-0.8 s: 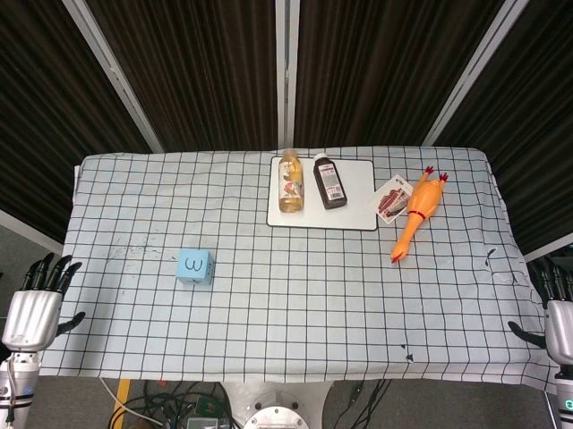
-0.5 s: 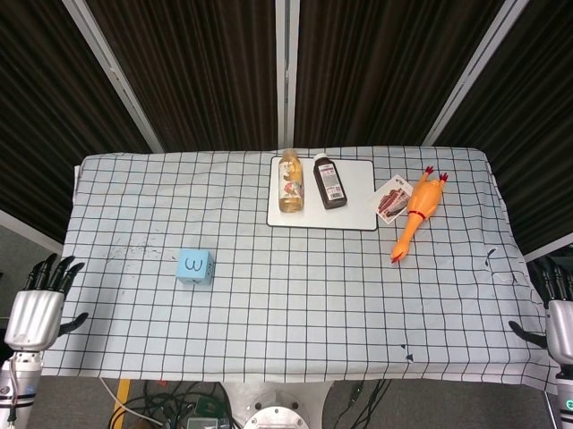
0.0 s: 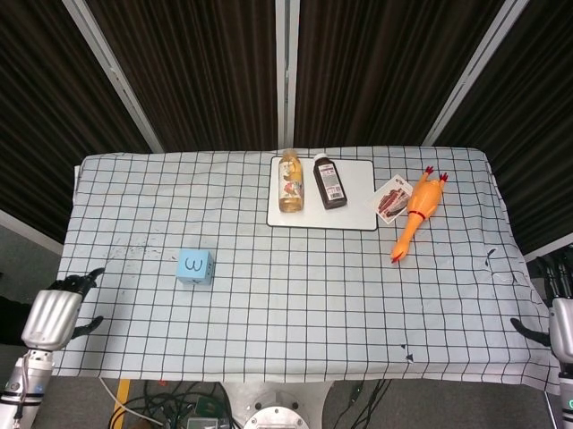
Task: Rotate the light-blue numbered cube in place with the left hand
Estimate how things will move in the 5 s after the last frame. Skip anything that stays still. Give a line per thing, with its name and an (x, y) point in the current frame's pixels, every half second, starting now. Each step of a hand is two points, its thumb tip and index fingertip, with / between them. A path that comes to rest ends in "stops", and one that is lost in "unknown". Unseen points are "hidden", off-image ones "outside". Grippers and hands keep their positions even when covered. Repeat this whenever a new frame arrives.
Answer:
light-blue numbered cube: (195, 266) (195, 266) (195, 266) (193, 264) (192, 253) (190, 247) (189, 244) (188, 241) (187, 241) (187, 242) (188, 247)
left robot hand: (101, 318)/(103, 270) (152, 320)/(163, 298) (165, 311)/(178, 288) (175, 301)/(189, 277) (167, 284)/(179, 261) (161, 271)/(174, 248) (162, 257)/(176, 235) (161, 242)/(175, 220) (170, 235)/(183, 216) (185, 236)/(198, 220) (193, 241)/(203, 230)
right robot hand: (512, 320)/(538, 258) (513, 316)/(540, 255) (514, 316)/(542, 254) (515, 315)/(544, 254) (515, 315)/(544, 254) (516, 315)/(544, 254) (517, 315)/(547, 254) (518, 315)/(550, 254) (519, 316)/(553, 254) (522, 317)/(560, 256) (525, 317)/(565, 256)

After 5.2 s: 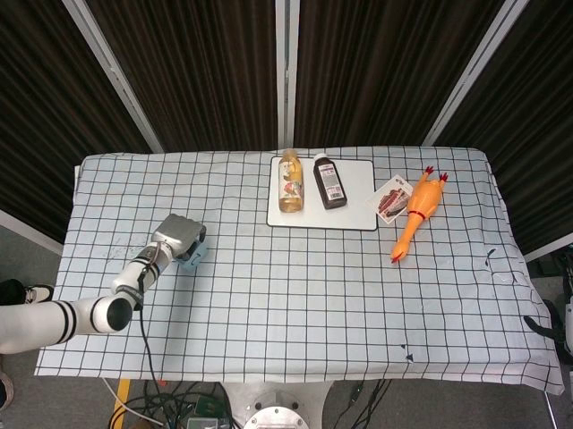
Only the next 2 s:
light-blue numbered cube: (189, 249) (186, 256) (184, 262) stops
left robot hand: (196, 243)/(203, 235) (197, 260)/(205, 253) (191, 271)/(198, 264) (188, 272)/(194, 268) (74, 290)/(72, 253)
right robot hand: (525, 317)/(565, 256) (526, 316)/(566, 256) (526, 315)/(565, 256) (520, 316)/(553, 255) (510, 324)/(530, 262)

